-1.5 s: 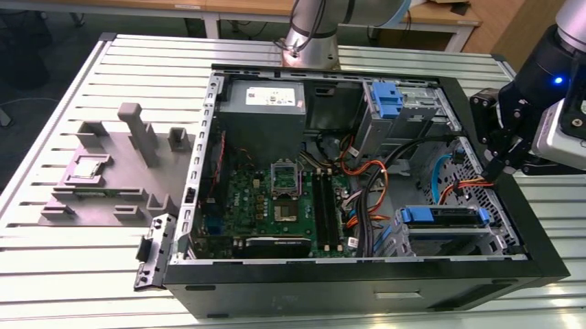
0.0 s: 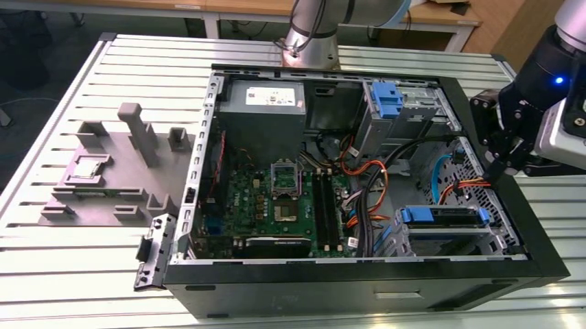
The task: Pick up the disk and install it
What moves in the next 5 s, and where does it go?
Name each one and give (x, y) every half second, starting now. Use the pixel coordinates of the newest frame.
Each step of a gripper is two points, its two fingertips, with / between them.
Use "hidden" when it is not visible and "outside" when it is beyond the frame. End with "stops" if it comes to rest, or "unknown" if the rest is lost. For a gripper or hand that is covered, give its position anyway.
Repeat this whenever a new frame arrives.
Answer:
black robot gripper: (483, 178)/(490, 182) (485, 178)/(492, 183) (488, 179)/(494, 183) (490, 179)/(497, 184) (490, 178)/(503, 186) (490, 177)/(508, 188) (492, 178)/(511, 189) (494, 180)/(514, 190) (493, 179)/(512, 189) stops

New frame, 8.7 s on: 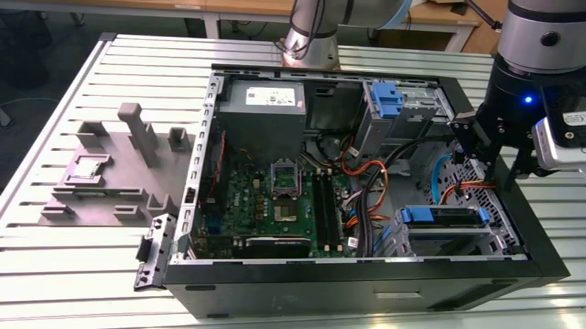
black robot gripper: (486, 181)/(506, 191) (486, 182)/(504, 191) (485, 184)/(501, 191) (485, 185)/(499, 192) (484, 186)/(496, 192) (484, 189)/(494, 193) (484, 191)/(491, 194) (483, 193)/(491, 196) (483, 195)/(490, 198) stops

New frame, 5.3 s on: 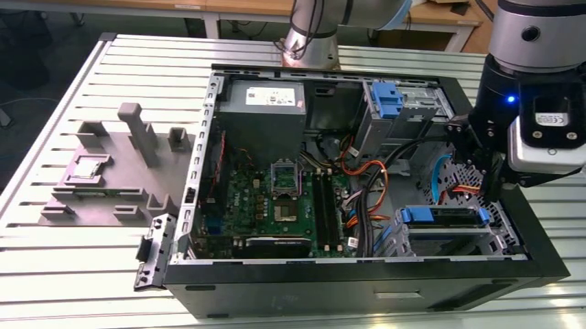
black robot gripper: (483, 198)/(490, 201) (481, 202)/(488, 205) (480, 205)/(486, 208) (478, 208)/(484, 210) (476, 208)/(482, 211) (474, 209)/(480, 211) (472, 209)/(478, 212) (470, 209)/(476, 212) (467, 210)/(473, 212) (463, 210)/(469, 213) (459, 210)/(465, 212)

